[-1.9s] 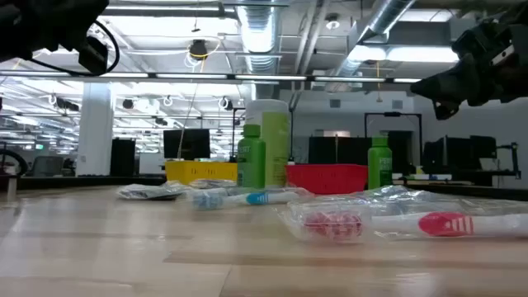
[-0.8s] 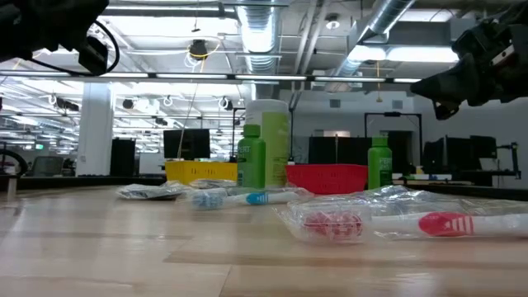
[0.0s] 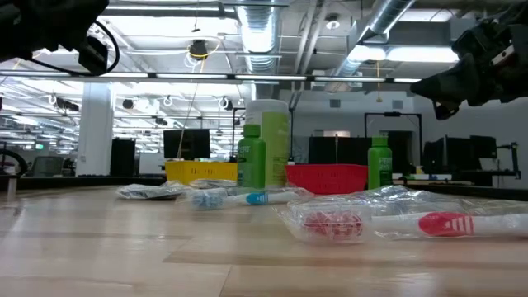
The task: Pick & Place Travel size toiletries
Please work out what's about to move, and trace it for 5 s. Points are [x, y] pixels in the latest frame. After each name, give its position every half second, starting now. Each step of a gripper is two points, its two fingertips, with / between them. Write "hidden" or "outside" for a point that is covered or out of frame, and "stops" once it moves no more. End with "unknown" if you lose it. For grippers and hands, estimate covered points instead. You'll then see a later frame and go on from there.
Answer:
robot's left gripper: outside outside outside outside outside outside [196, 19]/outside [173, 125]/[173, 113] [175, 163]/[176, 156] [176, 190]/[177, 187] [168, 196]/[168, 195]

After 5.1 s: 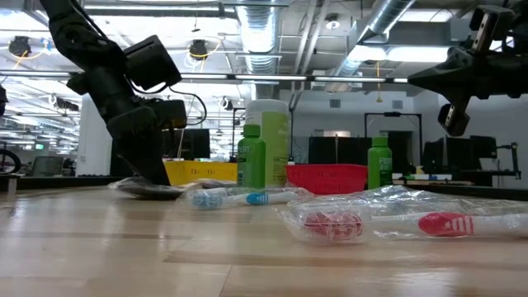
grey item in clear plastic wrapper: [149, 188] [171, 151] [198, 111] [201, 130] hidden hidden hidden hidden hidden hidden hidden
robot's left gripper: [168, 196]/[168, 195] [187, 148]/[187, 148] [204, 88]/[204, 88] [209, 121]/[209, 121] [206, 142]/[206, 142] [204, 147]/[208, 147] [218, 116]/[231, 111] [208, 129]/[220, 117] [186, 159]/[200, 149] [194, 180]/[209, 173] [199, 193]/[214, 187]

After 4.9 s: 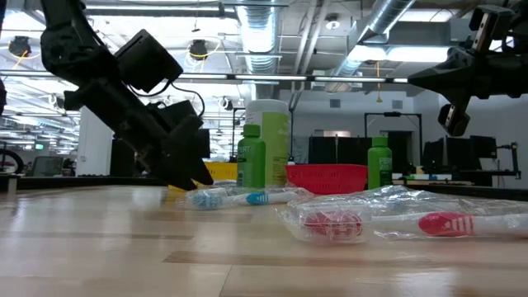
grey item in clear plastic wrapper: [219, 186] [226, 181] [236, 166] [229, 101] [205, 143] [199, 162] [197, 167] stops
robot's left gripper: [198, 190]/[213, 184] [204, 195]/[207, 194] [217, 162]/[217, 162] [204, 105]/[204, 105] [185, 145]/[185, 145] [184, 158]/[185, 158] [184, 149]/[194, 147] [182, 64]/[189, 49] [165, 30]/[165, 29] [161, 73]/[161, 73] [161, 76]/[161, 76]
robot's right gripper: [409, 81]/[409, 81] [409, 81]/[409, 81] [409, 81]/[409, 81] [409, 81]/[409, 81] [409, 81]/[409, 81] [409, 81]/[409, 81] [408, 81]/[408, 81] [402, 71]/[401, 88] [396, 45]/[394, 58] [372, 74]/[367, 86] [377, 116]/[371, 123]

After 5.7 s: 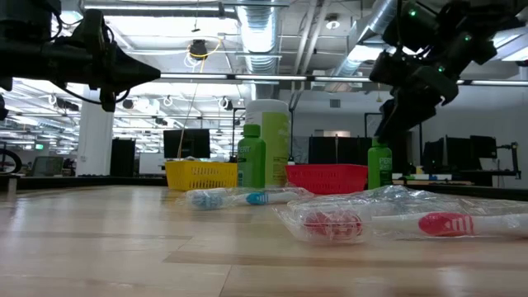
small green shampoo bottle: [380, 166] [380, 166] [363, 147] [320, 124] [312, 151] [314, 159] [315, 157] [317, 154] [314, 158] [317, 158] [314, 166]
robot's right gripper: [377, 142]/[371, 146] [373, 145]/[370, 148] [354, 119]/[353, 121] [310, 96]/[314, 98] [303, 140]/[307, 140] [302, 147]/[305, 147] [306, 146]/[310, 147] [311, 136]/[315, 138] [308, 142]/[312, 143] [309, 142]/[313, 142] [305, 153]/[309, 152]

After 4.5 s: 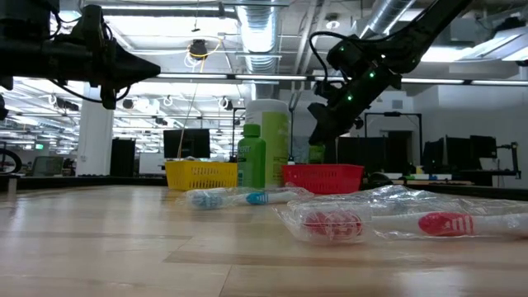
small green shampoo bottle: [317, 158] [314, 166] stops
robot's right gripper: [309, 142]/[313, 142] [305, 153]/[309, 152] [304, 154]/[311, 153] [302, 151]/[313, 150] [314, 112]/[323, 116] [439, 27]/[431, 57] outside/[513, 72] outside/[524, 91] outside outside/[526, 118] outside

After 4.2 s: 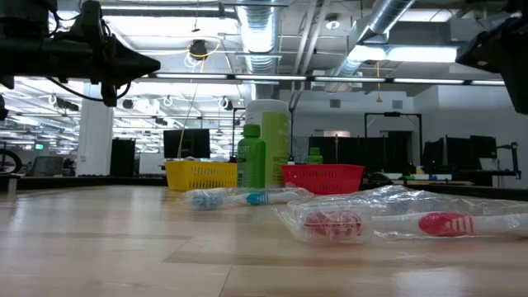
small green shampoo bottle: hidden hidden hidden hidden hidden hidden [350, 109] [338, 131] [326, 154] [321, 161] [317, 164]
robot's right gripper: outside/[525, 116] outside/[526, 118] outside outside outside [436, 82]/[429, 87] [340, 85]/[339, 85] [334, 118]/[333, 118] [322, 139]/[321, 138] [315, 147]/[313, 146] [309, 144]/[307, 143]

